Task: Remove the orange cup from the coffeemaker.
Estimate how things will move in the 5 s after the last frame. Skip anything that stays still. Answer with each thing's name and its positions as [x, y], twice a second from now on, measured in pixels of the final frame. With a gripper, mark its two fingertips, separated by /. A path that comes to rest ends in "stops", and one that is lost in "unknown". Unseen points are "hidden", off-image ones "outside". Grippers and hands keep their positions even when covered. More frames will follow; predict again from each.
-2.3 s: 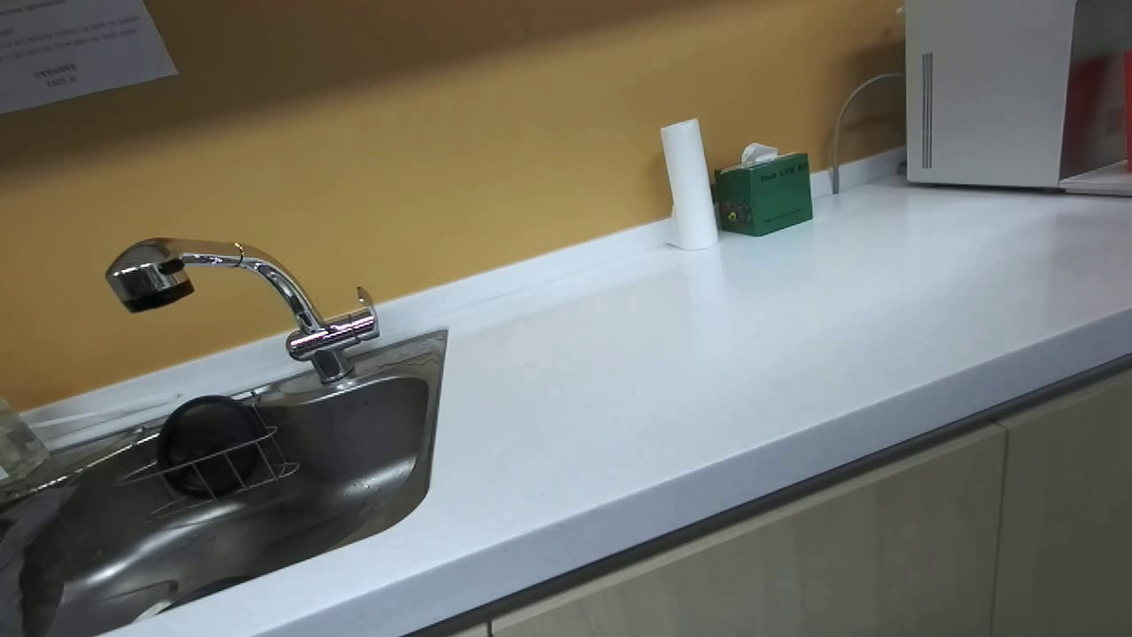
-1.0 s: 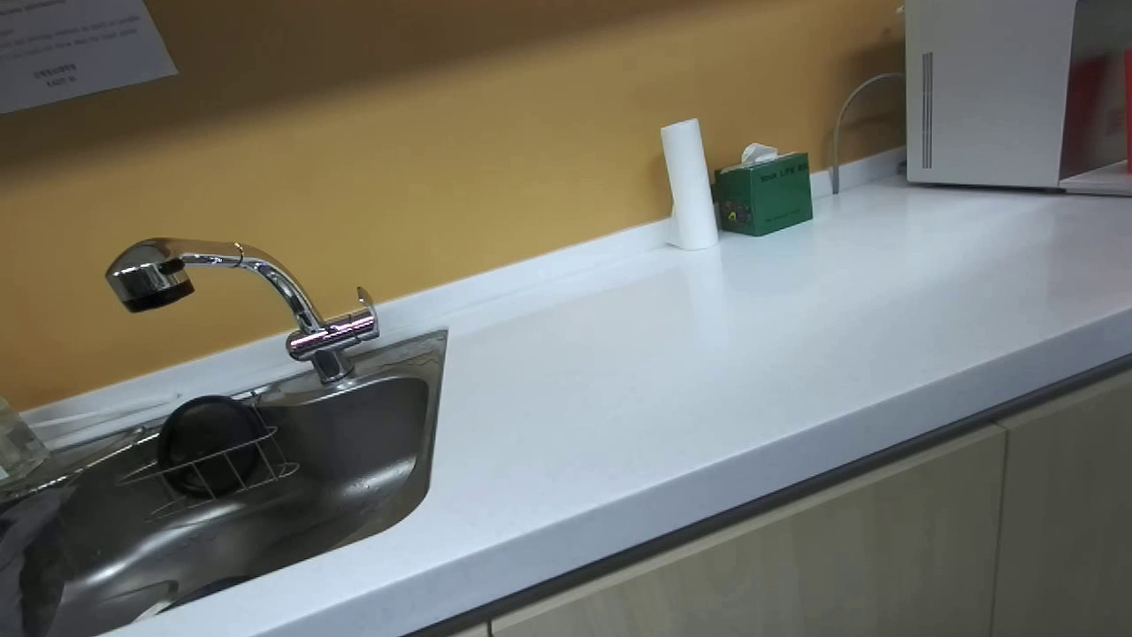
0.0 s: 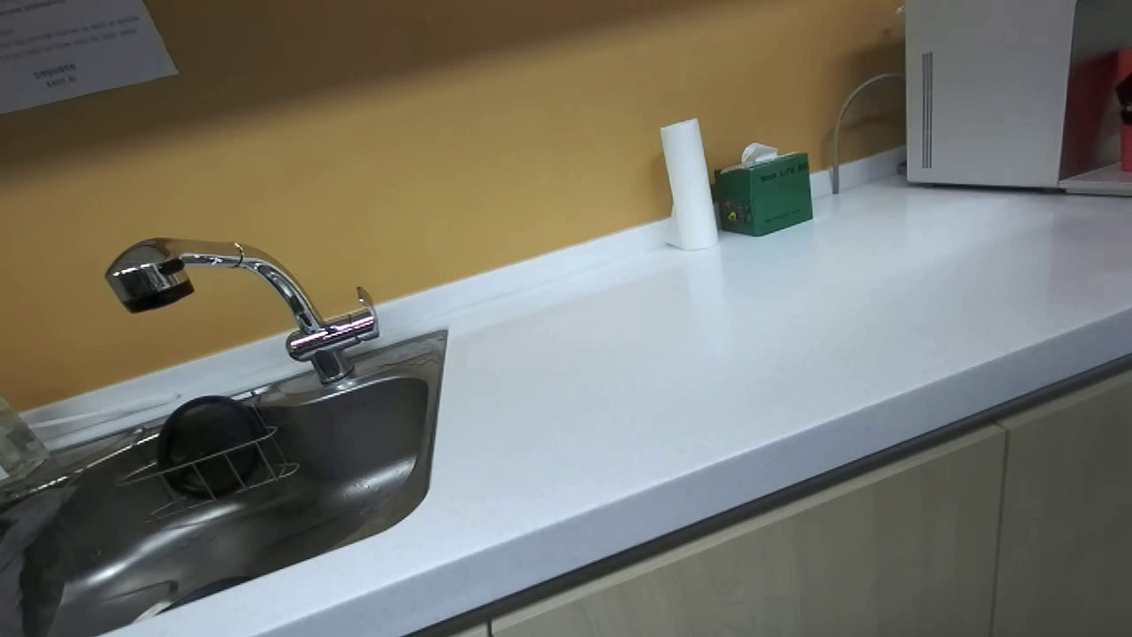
orange cup: [1127, 111] [1126, 114] [1125, 117] [1119, 119] [1100, 119] [1102, 124] [1112, 136] [1108, 154] stops
black robot gripper: [1123, 117]/[1130, 99] [1123, 121]/[1130, 102] [1123, 126]/[1130, 106] [1111, 130]/[1122, 109] [1074, 132]/[1099, 112] [1077, 136]/[1106, 116] [1097, 145]/[1124, 126] [1090, 165]/[1118, 144] [1085, 177]/[1116, 154] [1103, 203]/[1128, 163] [1126, 185]/[1130, 160]

